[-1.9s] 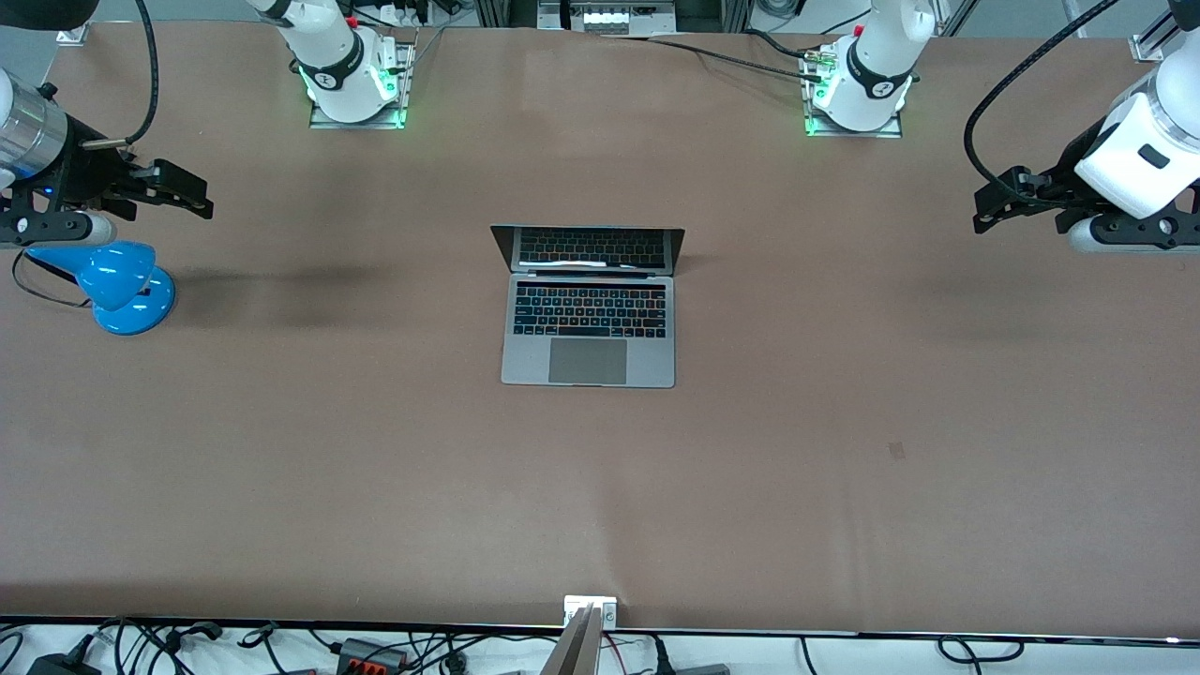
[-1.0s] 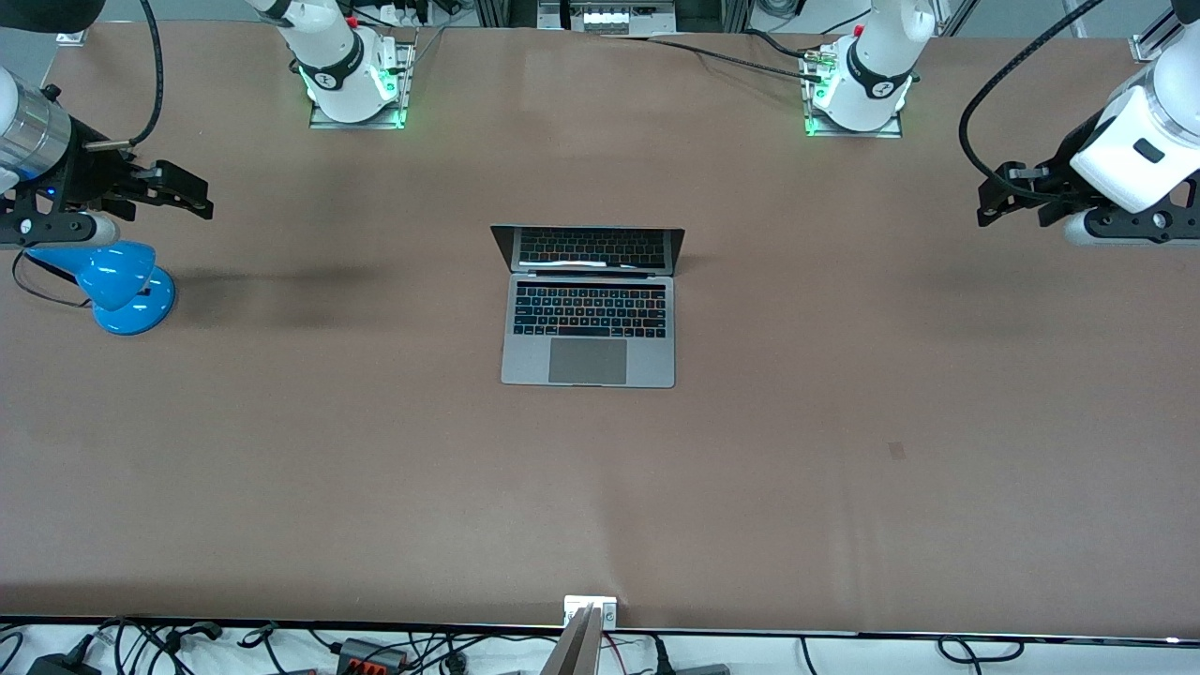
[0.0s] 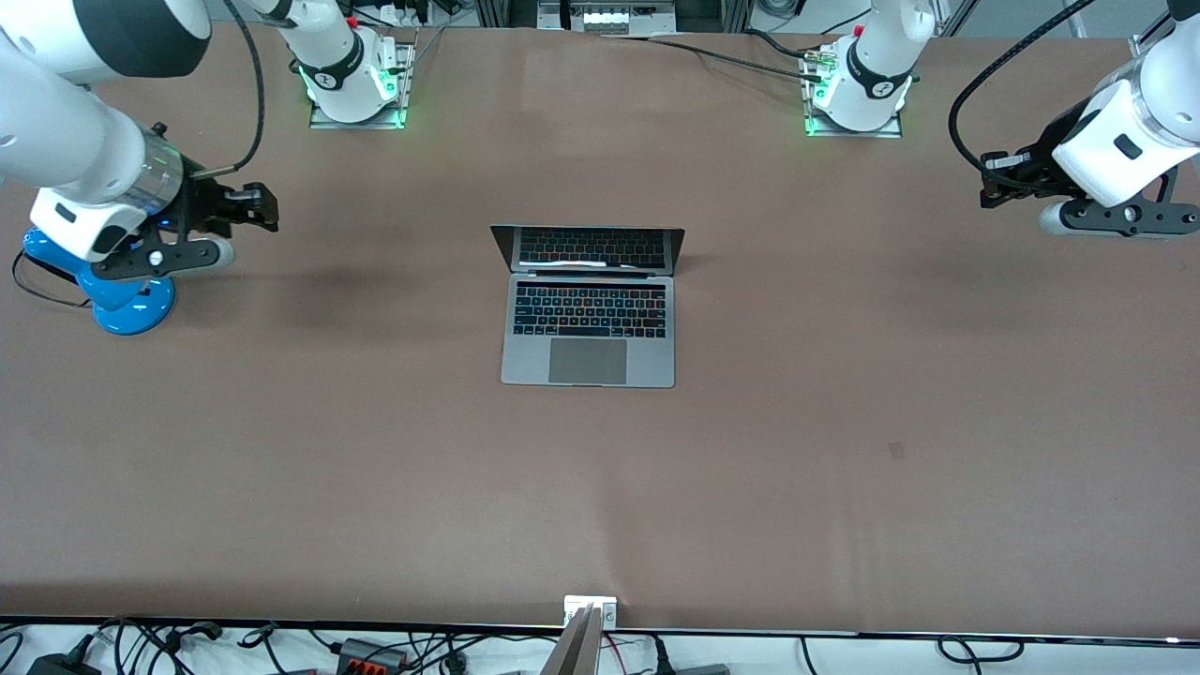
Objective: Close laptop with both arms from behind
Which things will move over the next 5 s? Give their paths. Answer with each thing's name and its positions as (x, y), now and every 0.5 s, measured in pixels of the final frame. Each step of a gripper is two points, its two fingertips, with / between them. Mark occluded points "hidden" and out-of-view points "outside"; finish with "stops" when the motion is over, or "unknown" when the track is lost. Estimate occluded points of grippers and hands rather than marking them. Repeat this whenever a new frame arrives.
silver laptop: (589, 306) (589, 306) (589, 306) (589, 306) (589, 306) (589, 306) (589, 307) (589, 308) (589, 309) (589, 320) (589, 330)
robot's left gripper: (985, 201)/(985, 201) (937, 196)/(938, 196) (822, 222)/(823, 222) (765, 213)/(766, 214) (712, 218)/(712, 219) (689, 215)/(690, 216) (677, 222)/(677, 223) (672, 226)/(673, 227) (670, 232)/(670, 232) (664, 244)/(665, 245) (661, 261)/(661, 261)
robot's right gripper: (228, 231)/(272, 225) (299, 210)/(300, 210) (387, 201)/(388, 201) (494, 184)/(495, 184) (518, 186)/(518, 186) (518, 187)/(519, 186) (524, 195)/(525, 195) (528, 214)/(529, 214) (526, 233)/(527, 233) (530, 252)/(530, 252) (527, 278)/(527, 278)

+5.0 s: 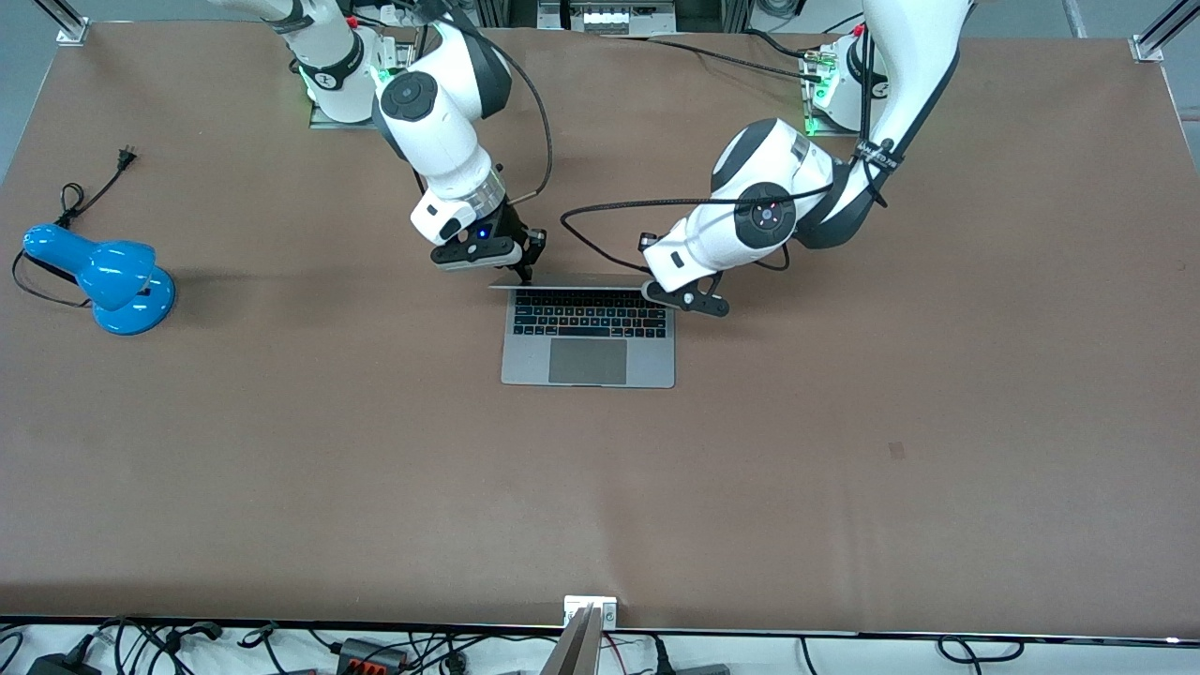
robot's left gripper: (661, 261)/(661, 261) (660, 281)/(660, 281) (658, 297)/(658, 297) (654, 308)/(655, 308) (653, 317)/(654, 317) (656, 329)/(656, 329) (653, 334)/(654, 334) (655, 338)/(655, 338) (663, 342)/(664, 342) (676, 341)/(676, 341) (722, 336)/(724, 337)
robot's right gripper: (527, 278)/(527, 278) (528, 296)/(529, 296) (528, 311)/(529, 311) (529, 328)/(529, 328) (531, 338)/(531, 338) (532, 345)/(532, 345) (533, 348)/(533, 348) (533, 348)/(533, 348) (533, 349)/(534, 349) (523, 344)/(523, 344) (443, 286)/(460, 286)

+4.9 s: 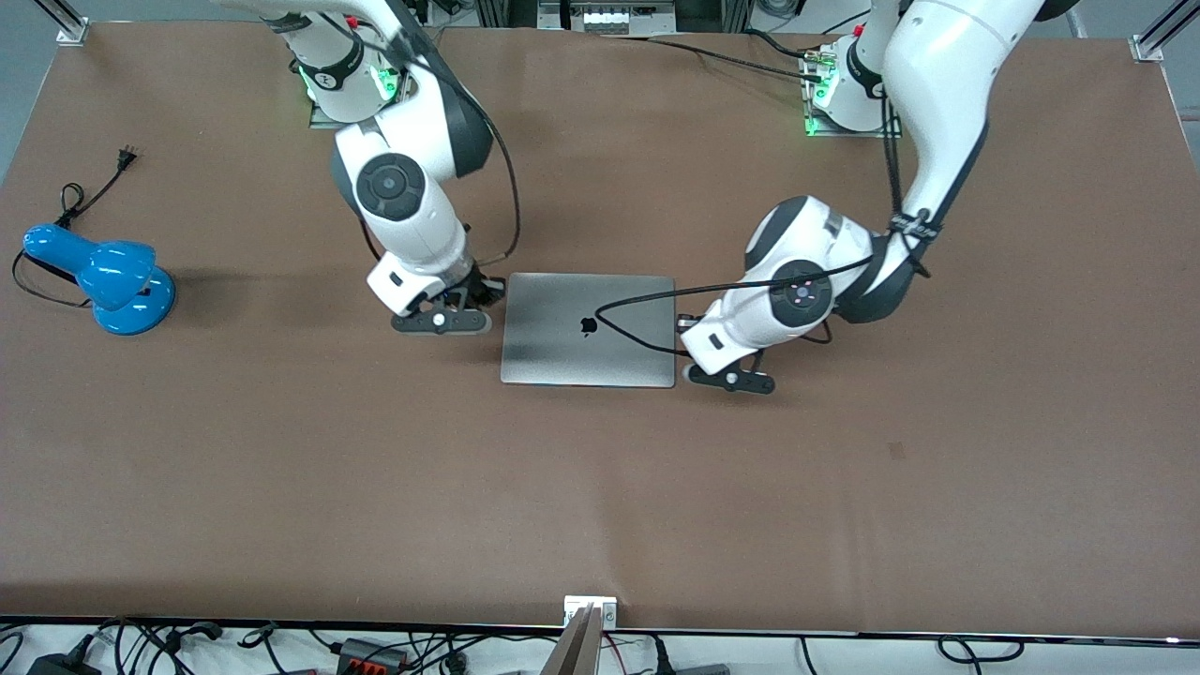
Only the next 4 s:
robot's left gripper: (701, 337)/(701, 338) (786, 323)/(795, 323) (894, 284)/(925, 281) (946, 263)/(1013, 250) (947, 231)/(1018, 228) (934, 206)/(1003, 200) (940, 204)/(1008, 202) (959, 209)/(1032, 205) (964, 205)/(1039, 201)
robot's right gripper: (470, 310)/(476, 310) (341, 242)/(396, 236) (190, 259)/(258, 251) (104, 216)/(178, 213) (68, 200)/(144, 200) (74, 207)/(148, 206) (91, 213)/(165, 210) stops

